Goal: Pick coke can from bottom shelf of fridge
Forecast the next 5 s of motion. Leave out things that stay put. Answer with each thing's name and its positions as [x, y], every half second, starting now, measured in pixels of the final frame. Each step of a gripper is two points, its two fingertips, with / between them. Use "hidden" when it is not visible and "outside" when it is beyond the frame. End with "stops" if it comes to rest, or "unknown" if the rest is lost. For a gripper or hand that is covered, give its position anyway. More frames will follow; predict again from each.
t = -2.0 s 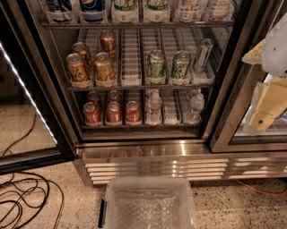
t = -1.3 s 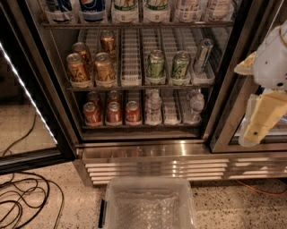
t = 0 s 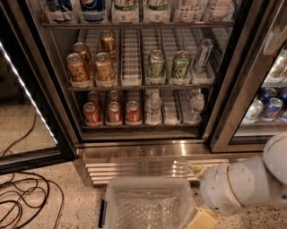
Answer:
robot gripper: [185, 166]/[179, 227] [167, 169]/[152, 227] [153, 158]/[130, 218] [151, 149]/[125, 204] [149, 143]/[122, 196] [147, 139]/[119, 190] [146, 135]/[117, 184] [137, 135]/[108, 181] [130, 135]/[99, 179] [122, 135]/[90, 175] [111, 137]/[80, 169]

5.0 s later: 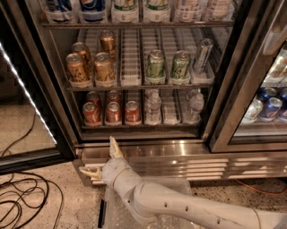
robot gripper: [111, 137]/[80, 169] [107, 137]/[77, 161] [116, 135]/[86, 150] [133, 136]/[103, 144] [144, 134]/[116, 141] [134, 133]/[107, 145] [124, 133]/[99, 149] [124, 133]/[94, 153] [125, 133]/[91, 155] [116, 135]/[92, 148] [113, 133]/[91, 142]

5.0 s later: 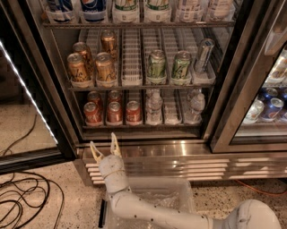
robot gripper: [113, 133]/[91, 142] [113, 129]/[92, 136] [115, 124]/[94, 131] [114, 119]/[95, 126] [114, 117]/[96, 123] [115, 117]/[97, 121] [117, 116]/[100, 120] [118, 117]/[101, 119] [119, 117]/[102, 118] [120, 117]/[102, 118] [123, 116]/[100, 118]

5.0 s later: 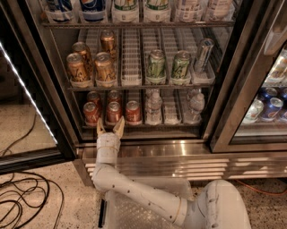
red coke can: [114, 113] [114, 113] [114, 112] [113, 112] [113, 112] [113, 115] [113, 115] [113, 115] [112, 112] [121, 117] [118, 126]
red coke can: [115, 101] [115, 101] [115, 101] [115, 101] [115, 101] [115, 101] [115, 101] [114, 105] [113, 111] stops
robot gripper: [123, 116]/[100, 118] [124, 113]/[102, 114] [124, 110]/[104, 111] [123, 110]/[104, 111] [123, 110]/[104, 111] [122, 111]/[103, 113] [122, 111]/[103, 113] [122, 107]/[102, 112] [119, 102]/[98, 112] [128, 107]/[108, 120] [122, 114]/[105, 132]

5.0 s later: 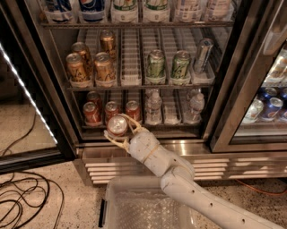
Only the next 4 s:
red coke can: [118, 126] [82, 160] [64, 189] [68, 193] [78, 193] [100, 183] [127, 172] [133, 168] [139, 164]
robot gripper: [122, 114]/[105, 132] [81, 145]/[70, 173] [63, 173]/[59, 204] [67, 176]/[64, 209] [78, 175]/[74, 210] [99, 165]/[94, 201] [126, 155]/[118, 188] [130, 150]/[125, 185] [135, 146]/[132, 182]

